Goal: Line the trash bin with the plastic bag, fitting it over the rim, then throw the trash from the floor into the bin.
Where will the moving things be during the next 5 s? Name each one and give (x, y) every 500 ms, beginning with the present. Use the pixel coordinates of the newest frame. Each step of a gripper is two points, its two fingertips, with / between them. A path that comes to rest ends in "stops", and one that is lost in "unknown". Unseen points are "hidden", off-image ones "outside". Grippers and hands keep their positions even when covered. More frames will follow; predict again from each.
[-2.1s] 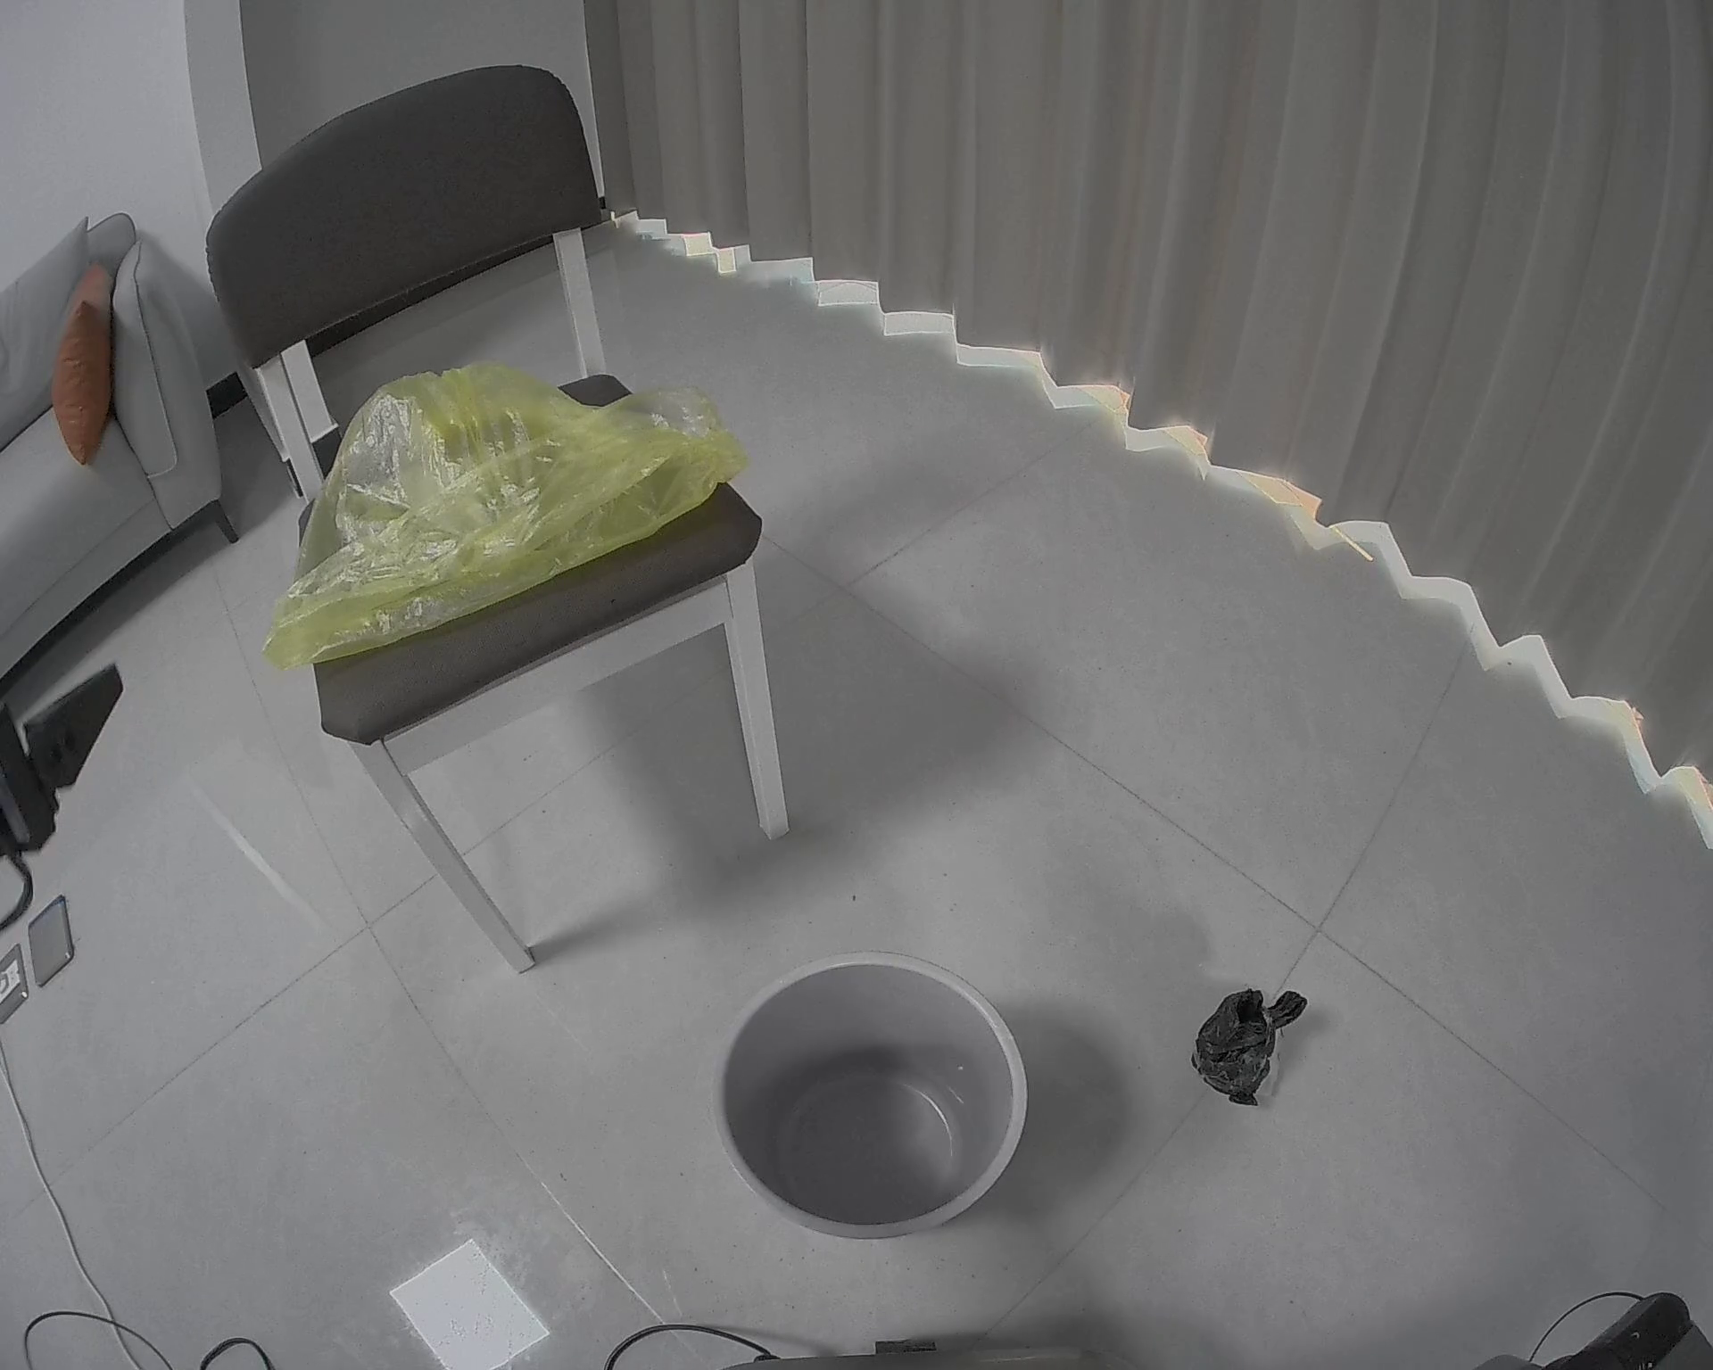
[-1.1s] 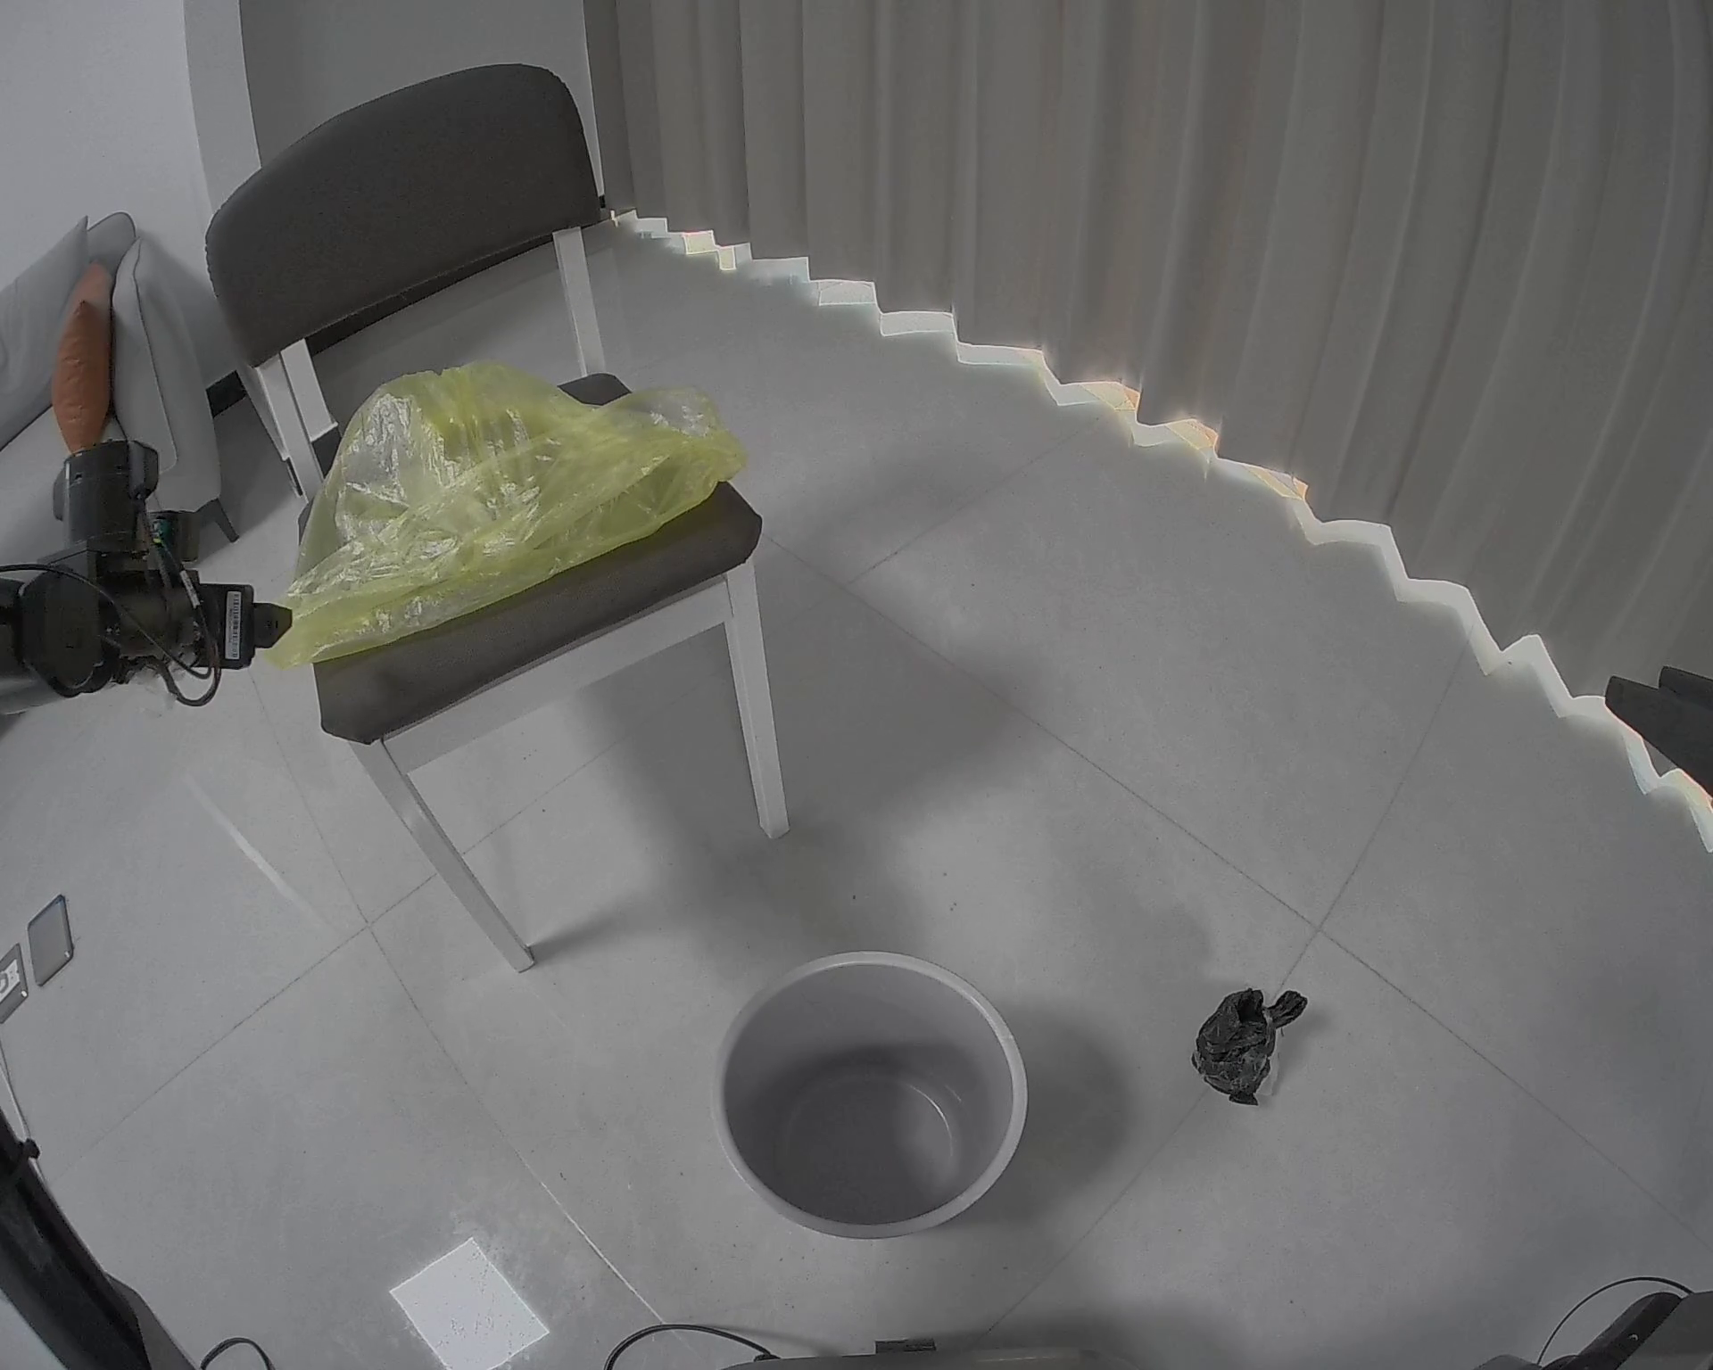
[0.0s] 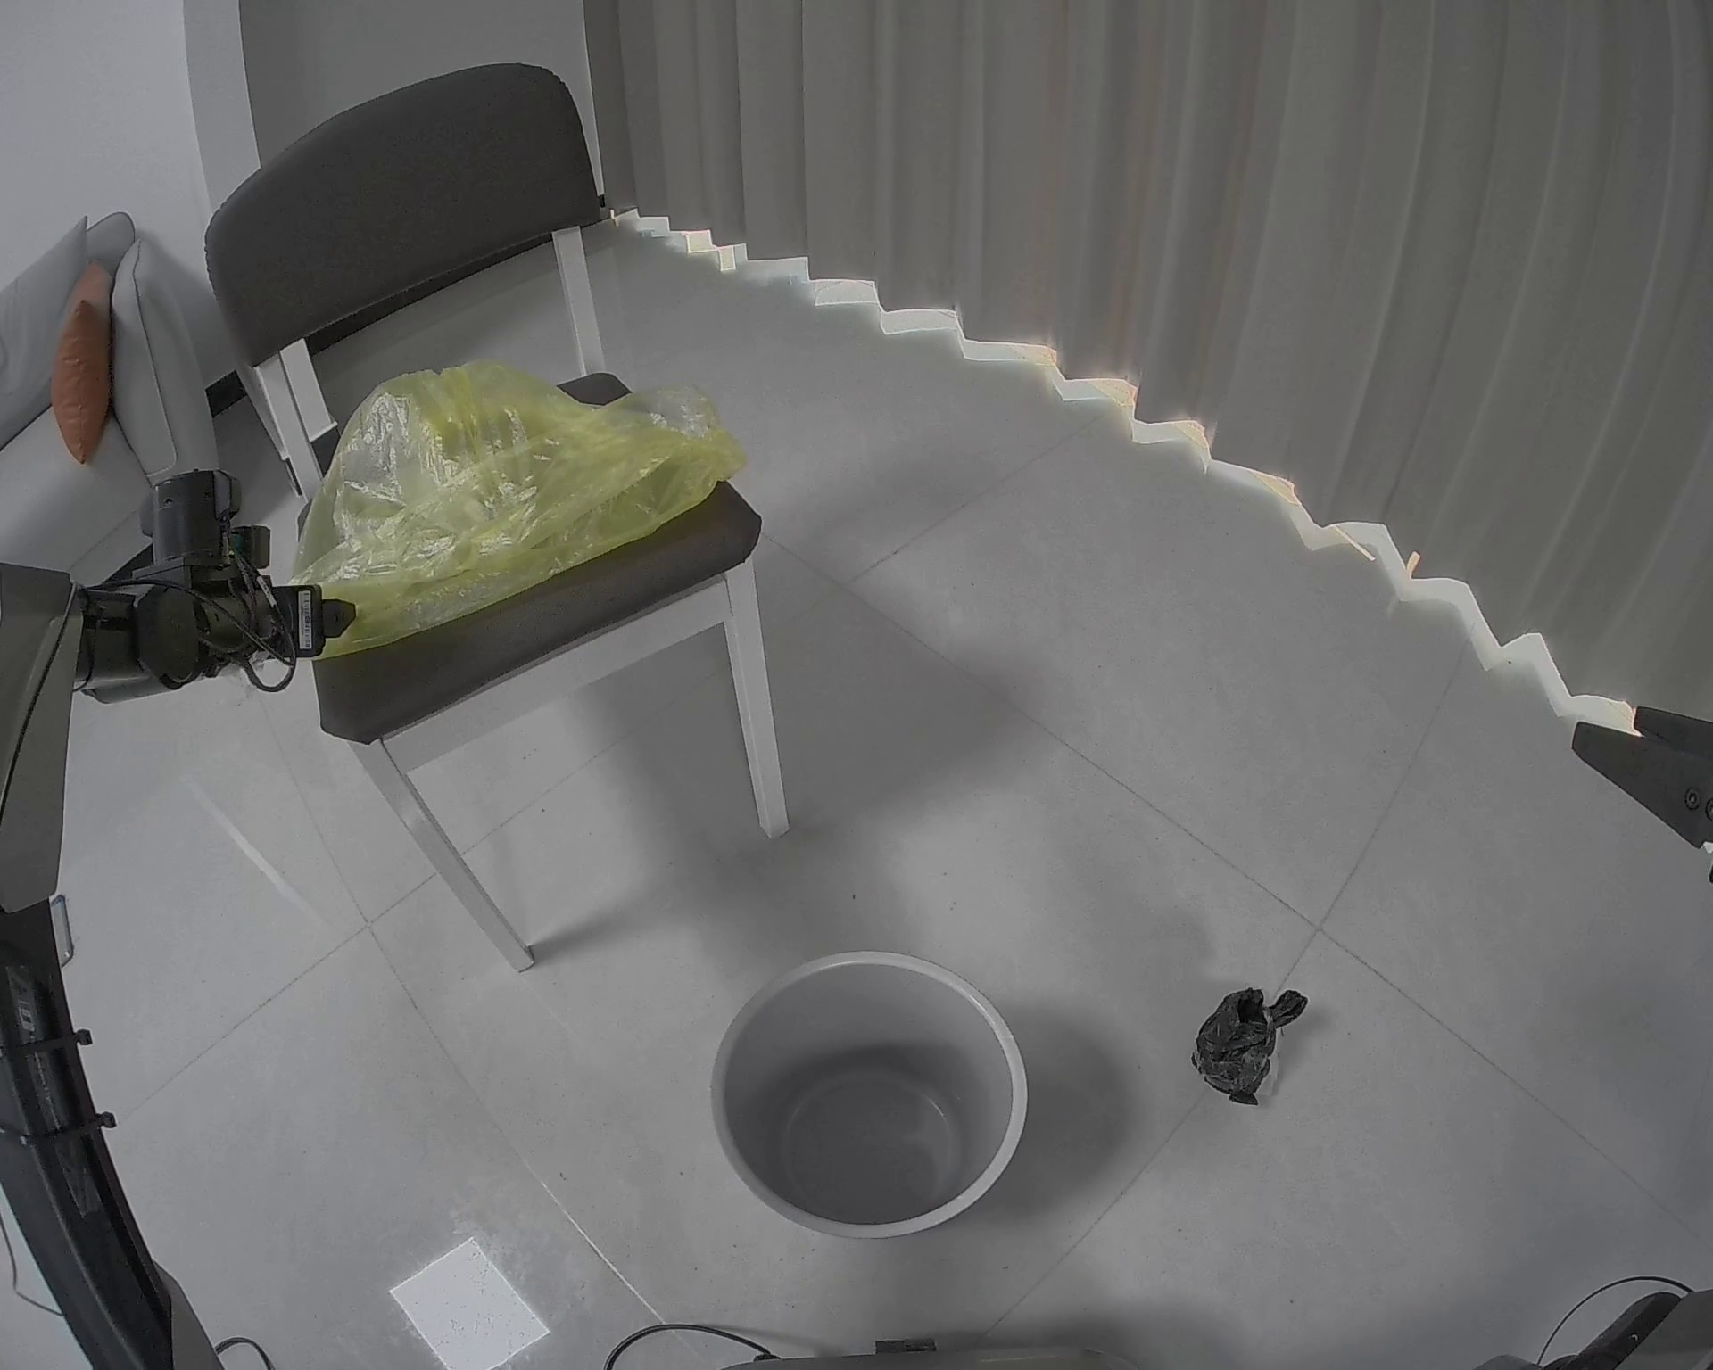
yellow plastic bag: (492, 508) (491, 505) (493, 493) (500, 468) (574, 637) (738, 891) (688, 971) (567, 685) (656, 428) (728, 615) (755, 610)
robot's left gripper: (259, 621)/(351, 620) (292, 611)/(316, 609) (304, 584)/(309, 583) (312, 408)/(317, 408) (554, 668)/(559, 673) (679, 849)/(683, 857) (429, 1018)/(429, 1032) (115, 158)/(108, 163) (15, 107)/(3, 113) (250, 64)/(242, 67) (372, 69)/(368, 72)
robot's right gripper: (1583, 731)/(1640, 721) (1585, 765)/(1641, 748) (1611, 707)/(1662, 695) (1635, 618)/(1677, 614) (1634, 631)/(1673, 621) (1610, 695)/(1648, 669) (1576, 763)/(1619, 718) (1561, 803)/(1608, 747) (1579, 748)/(1613, 726) (1578, 710)/(1608, 701) (1564, 755)/(1574, 745)

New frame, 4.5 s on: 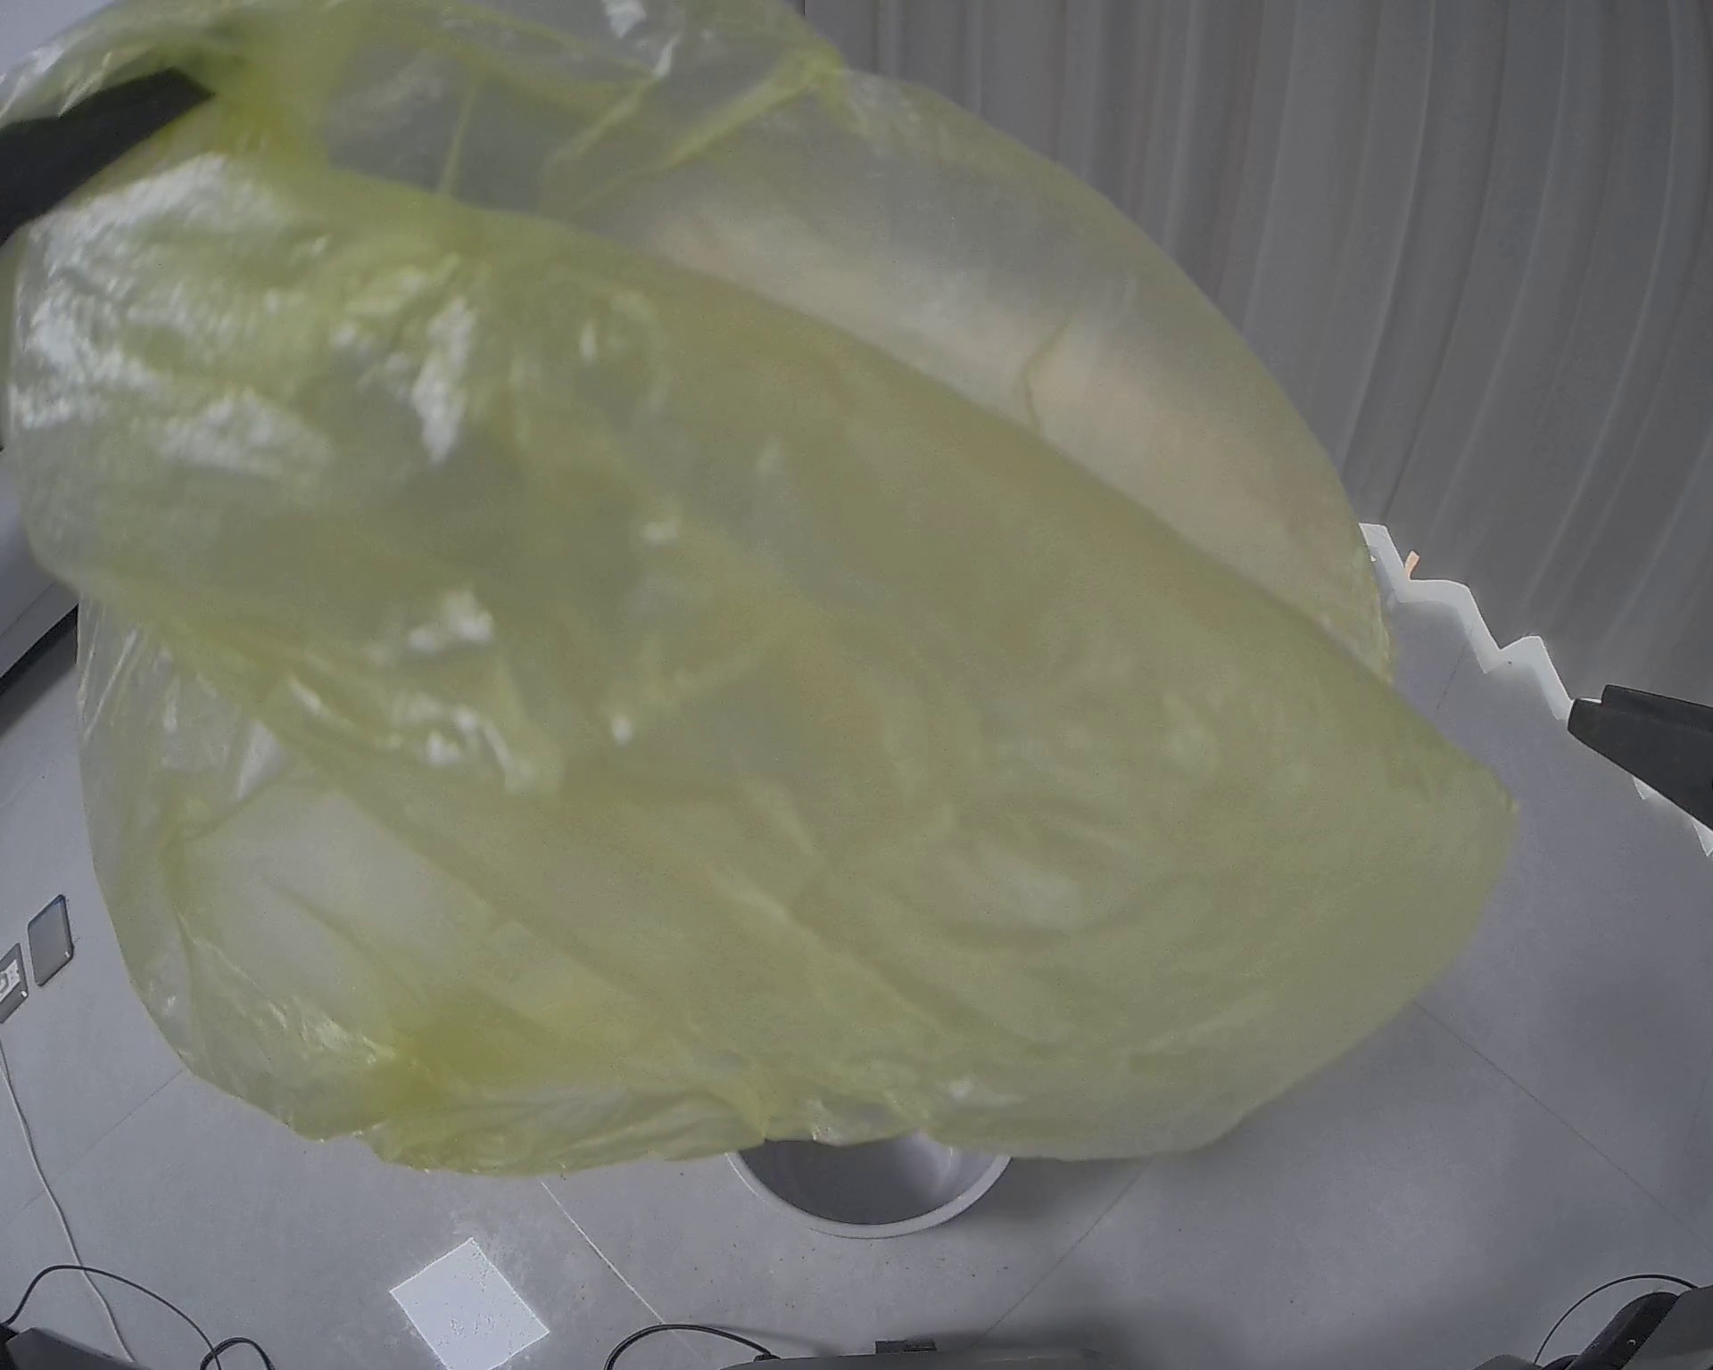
yellow plastic bag: (728, 615) (755, 610) (783, 598) (811, 586) (822, 605) (830, 556) (905, 843) (912, 936) (912, 1003) (907, 1034) (903, 1052)
robot's left gripper: (250, 64)/(242, 67) (372, 69)/(368, 72) outside (469, 34)/(466, 35) (484, 26)/(481, 26) (497, 11)/(495, 9) (546, 732)/(552, 741) (618, 863)/(625, 868) (697, 956)/(703, 959) (743, 912)/(749, 913) (758, 969)/(763, 970)
robot's right gripper: (1578, 710)/(1608, 701) (1564, 755)/(1574, 745) (1484, 844)/(1496, 807) (1403, 765)/(1434, 747) (1380, 811)/(1418, 783) (1393, 826)/(1395, 824) (1351, 858)/(1354, 855) (1219, 955)/(1224, 952) (1140, 1022)/(1144, 1020) (1112, 1031)/(1118, 1029) (1101, 1059)/(1105, 1057)

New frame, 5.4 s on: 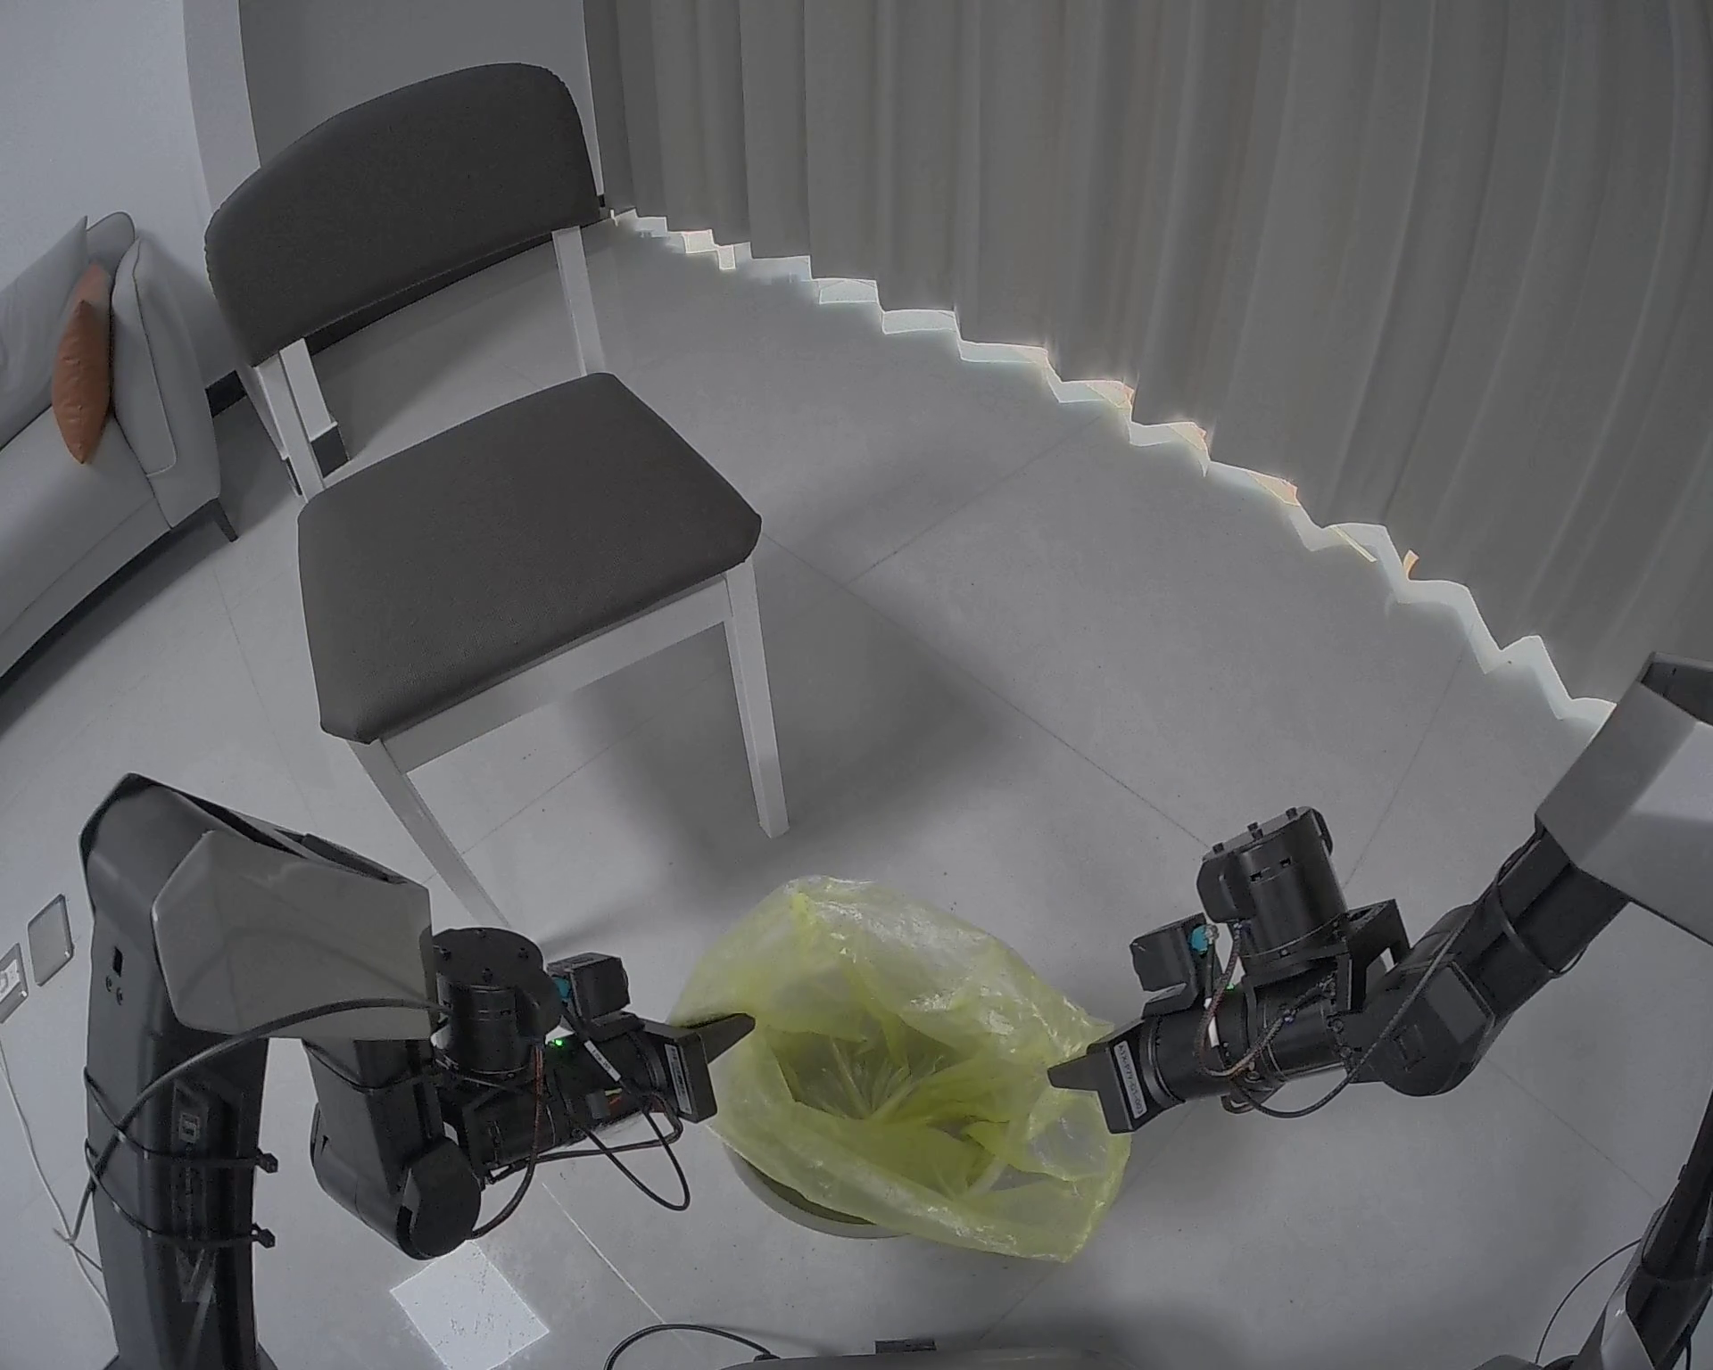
yellow plastic bag: (899, 1068) (882, 1099) (876, 1127) (874, 1126) (875, 1105) (881, 1124) (875, 1175) (872, 1124) (871, 1092) stops
robot's left gripper: (748, 1023)/(753, 1024) (728, 1074)/(733, 1075) (714, 1121)/(718, 1122) (703, 1153)/(708, 1154) (719, 1084)/(724, 1085) (697, 1117)/(703, 1118) (685, 1175)/(691, 1177) (695, 1116)/(700, 1117) (683, 1090)/(688, 1091) (684, 1116)/(689, 1117) (685, 1145)/(689, 1146)
robot's right gripper: (1056, 1076)/(1061, 1073) (1019, 1105)/(1024, 1102) (1033, 1143)/(1037, 1141) (1039, 1182)/(1044, 1180) (1023, 1107)/(1028, 1105) (1076, 1142)/(1081, 1140) (1086, 1206)/(1091, 1203) (1055, 1122)/(1060, 1119) (1068, 1056)/(1072, 1055) (1081, 1071)/(1086, 1069) (1097, 1124)/(1102, 1121)

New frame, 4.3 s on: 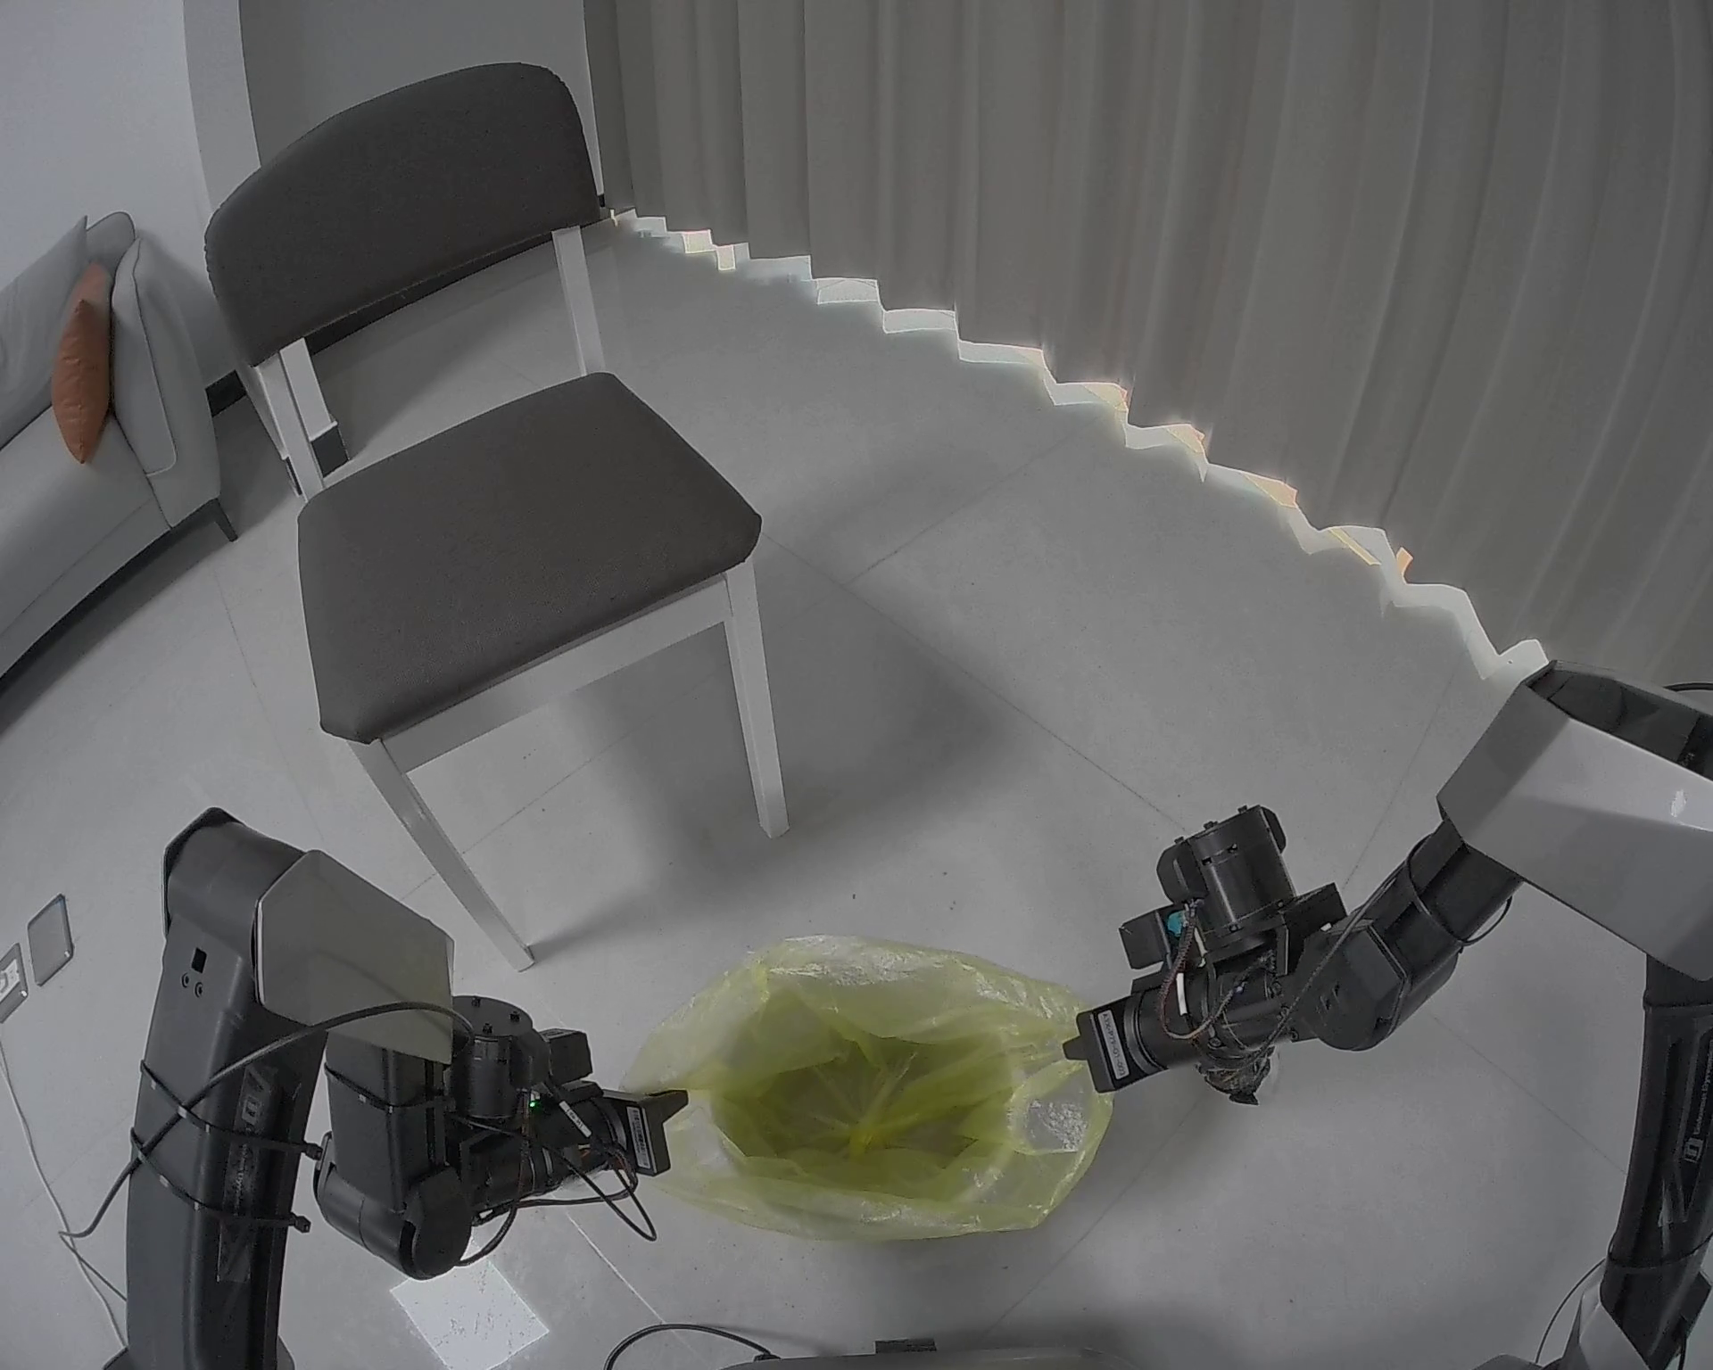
robot's left gripper: (682, 1101)/(687, 1102) (684, 1137)/(689, 1138) (685, 1147)/(690, 1148) (685, 1146)/(690, 1147) (658, 1139)/(722, 1157) (641, 1134)/(740, 1161) stops
robot's right gripper: (1071, 1052)/(1075, 1050) (1092, 1112)/(1097, 1110) (1078, 1133)/(1121, 1111) (1054, 1108)/(1155, 1055) (993, 1035)/(1097, 980) (907, 1021)/(1005, 957) (910, 1020)/(968, 979) (932, 978)/(936, 975) (921, 926)/(925, 923) (902, 917)/(907, 914) (895, 914)/(899, 911)

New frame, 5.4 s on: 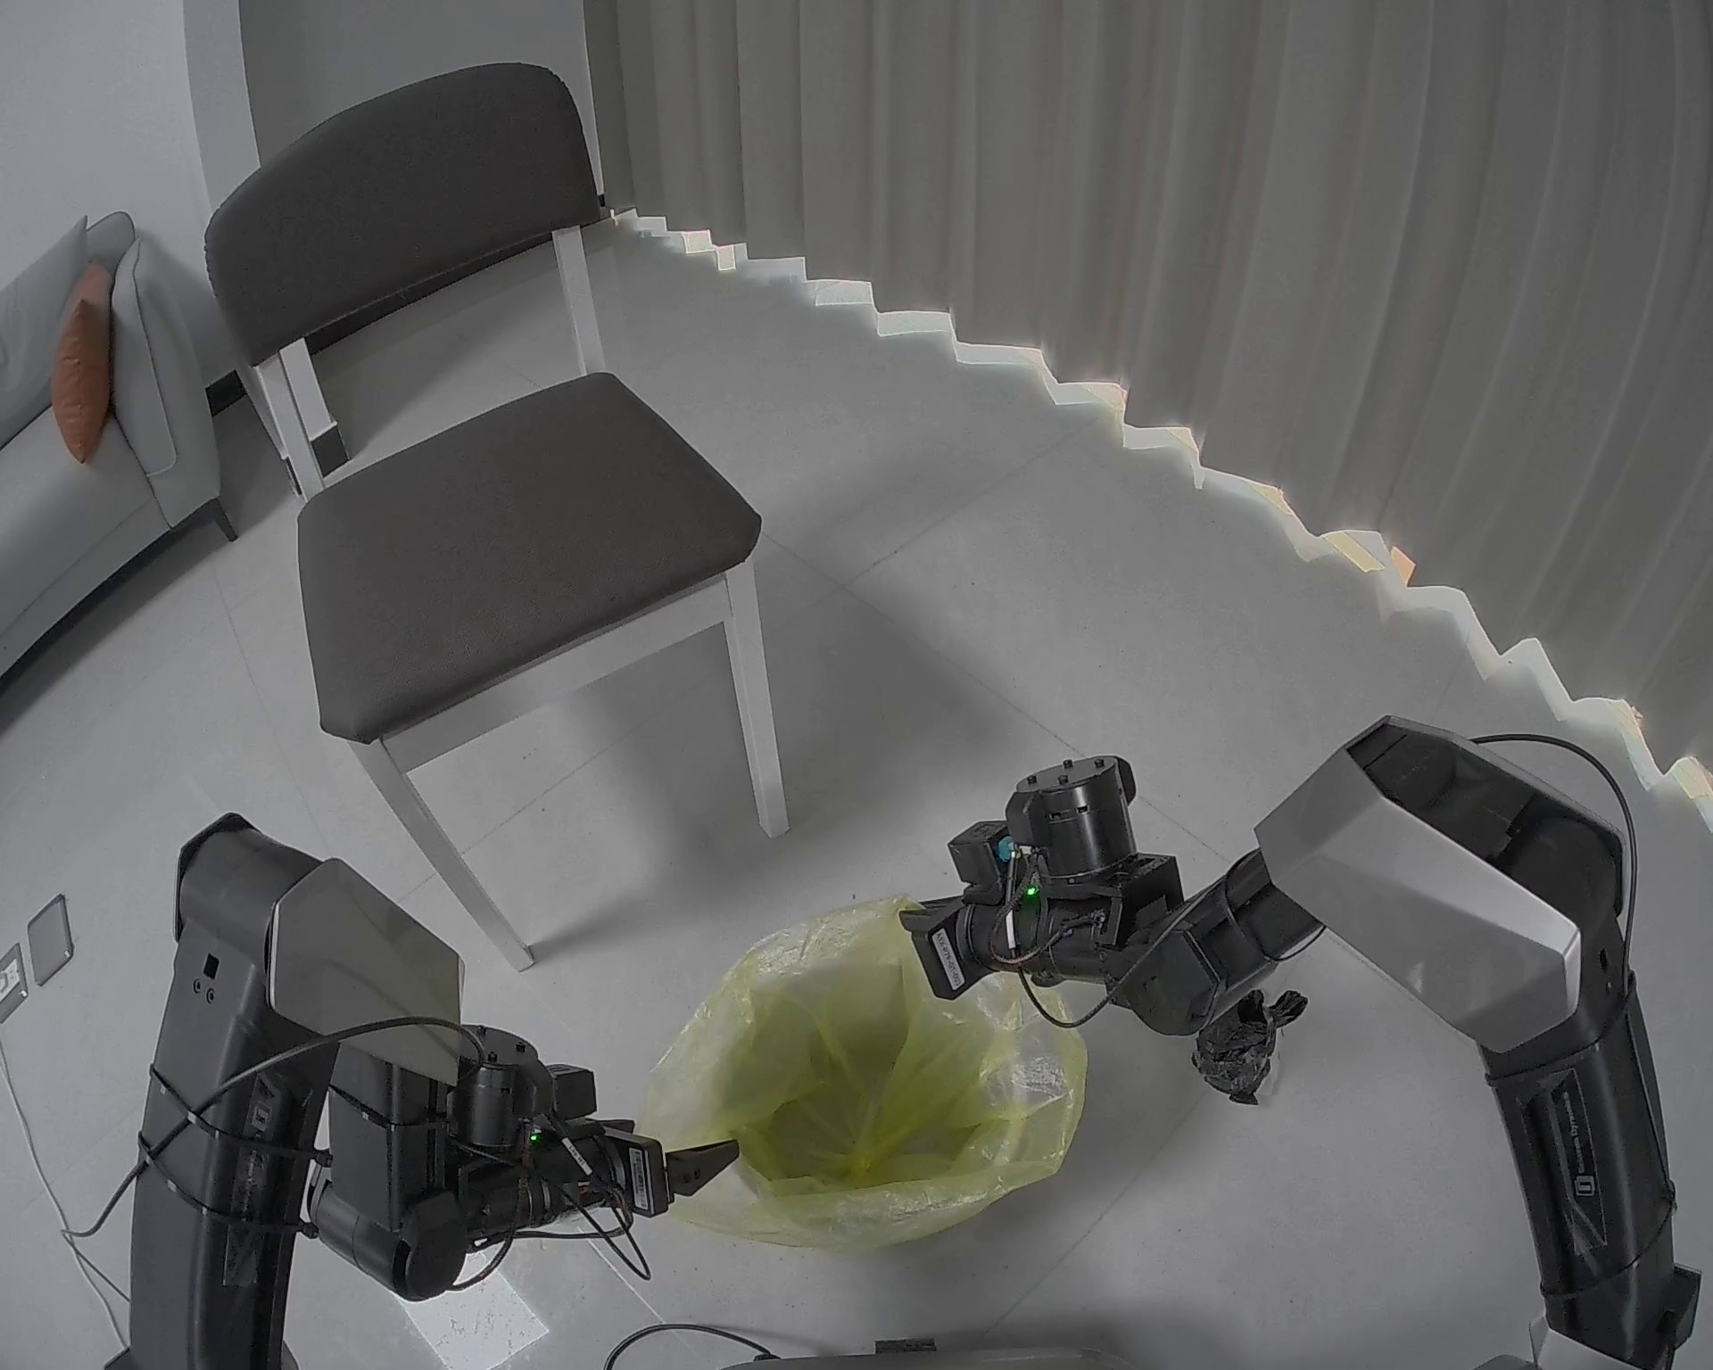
robot's left gripper: (636, 1132)/(736, 1156) (637, 1133)/(736, 1158) (636, 1133)/(735, 1157) (636, 1130)/(735, 1147) (621, 1051)/(725, 1072) (613, 1003)/(717, 1014) (631, 928)/(734, 939) (691, 940)/(798, 960) (670, 944)/(773, 970) (657, 933)/(758, 954) (649, 969)/(749, 990)
robot's right gripper: (906, 919)/(910, 916) (910, 924)/(914, 921) (897, 941)/(934, 918) (919, 945)/(1014, 885) (1017, 1006)/(1108, 946) (1028, 1018)/(1118, 962) (1037, 1018)/(1127, 964) (1036, 1015)/(1127, 961) (1044, 1004)/(1135, 952) (1039, 1025)/(1128, 972) (1054, 1046)/(1139, 990)

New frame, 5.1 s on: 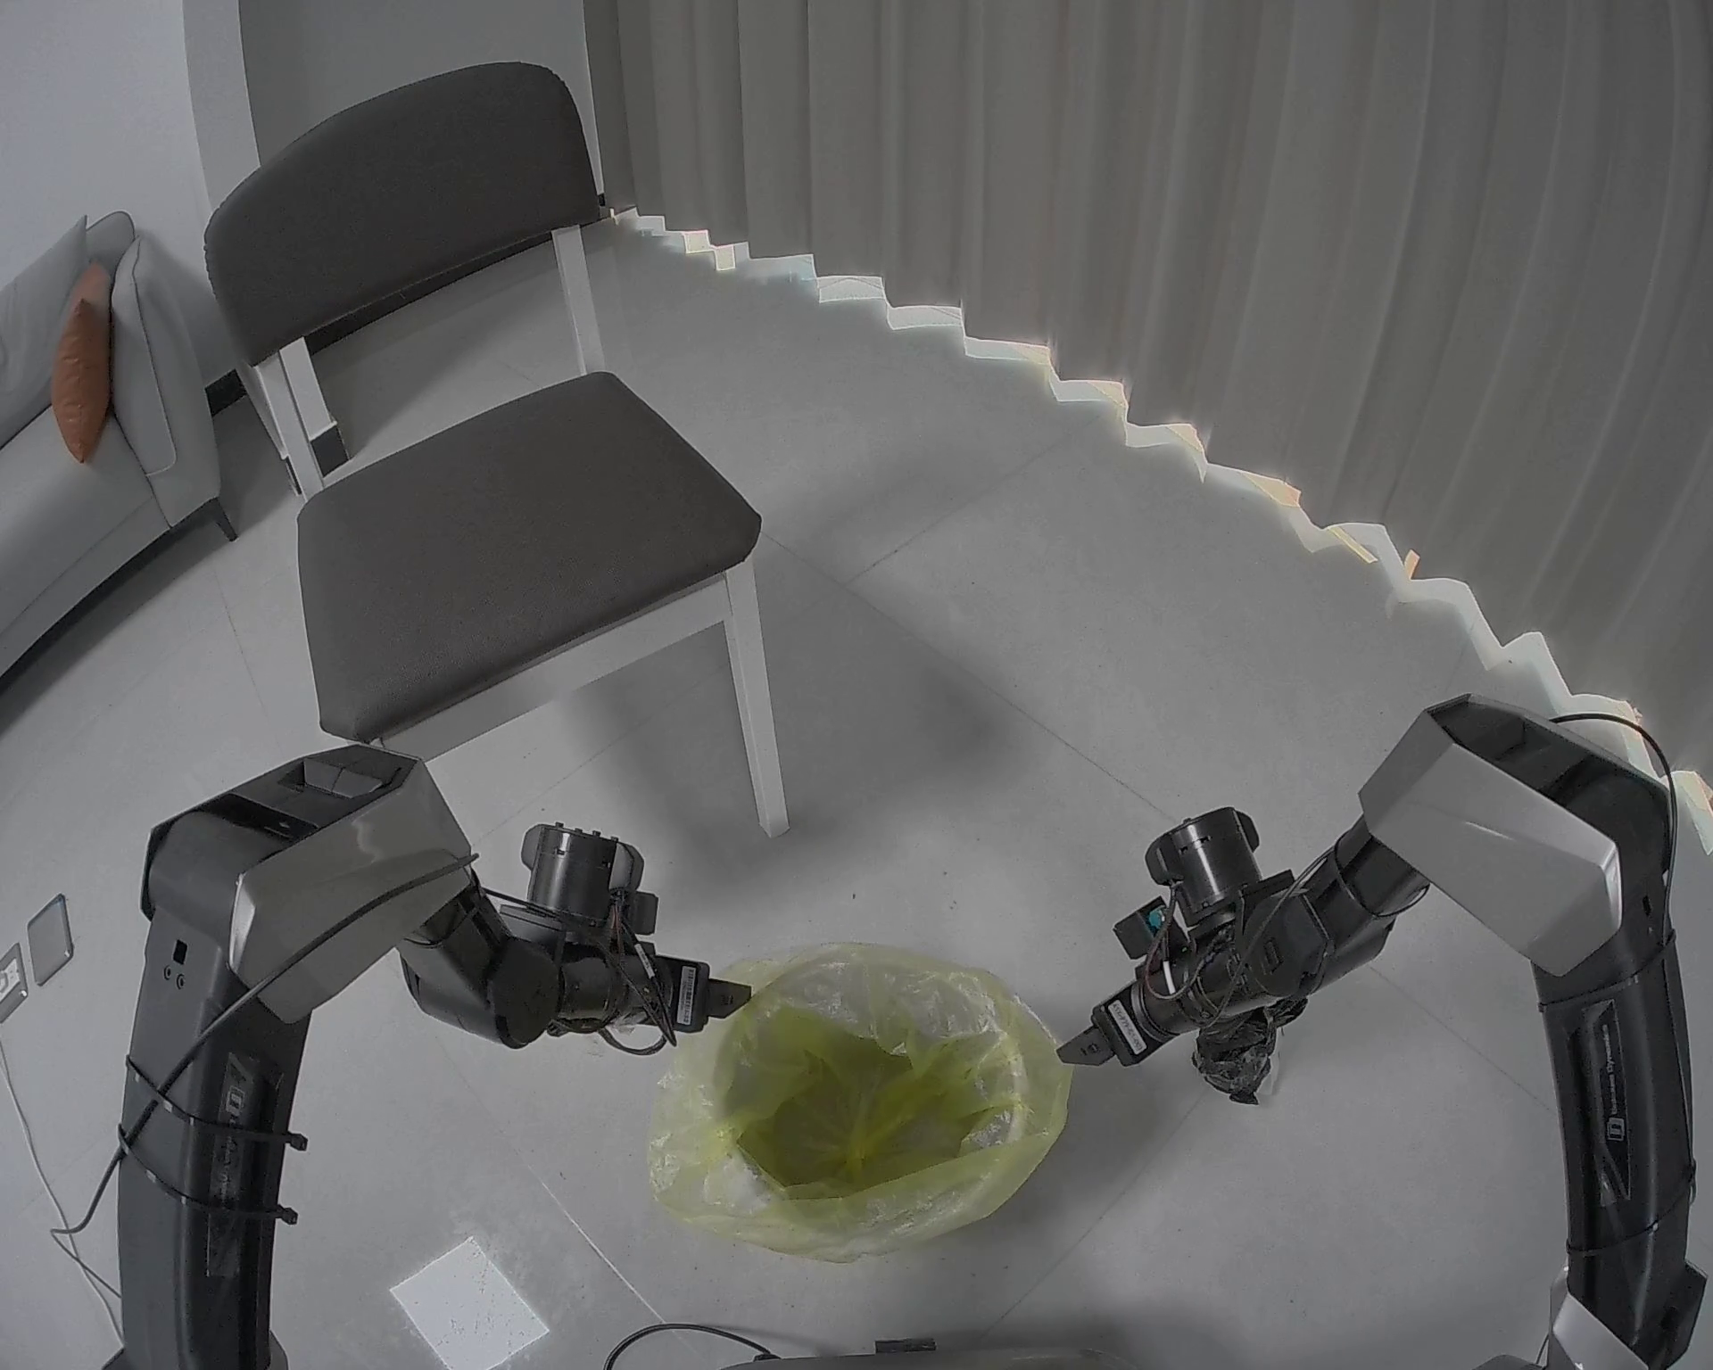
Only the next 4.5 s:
robot's left gripper: (646, 978)/(747, 999) (627, 958)/(729, 971) (604, 974)/(709, 987) (604, 1008)/(709, 1031) (586, 1038)/(689, 1068) (582, 1088)/(685, 1128) (582, 1093)/(681, 1136) (583, 1061)/(683, 1103) (561, 1043)/(665, 1084) (551, 1049)/(656, 1087)
robot's right gripper: (1064, 1051)/(1150, 995) (1070, 1041)/(1159, 974) (944, 1110)/(1034, 1025) (916, 1144)/(998, 1054) (949, 1239)/(1018, 1138) (955, 1257)/(1023, 1154) (985, 1235)/(1058, 1130) (1118, 1104)/(1205, 1019) (1185, 994)/(1272, 941) (1195, 939)/(1278, 897)

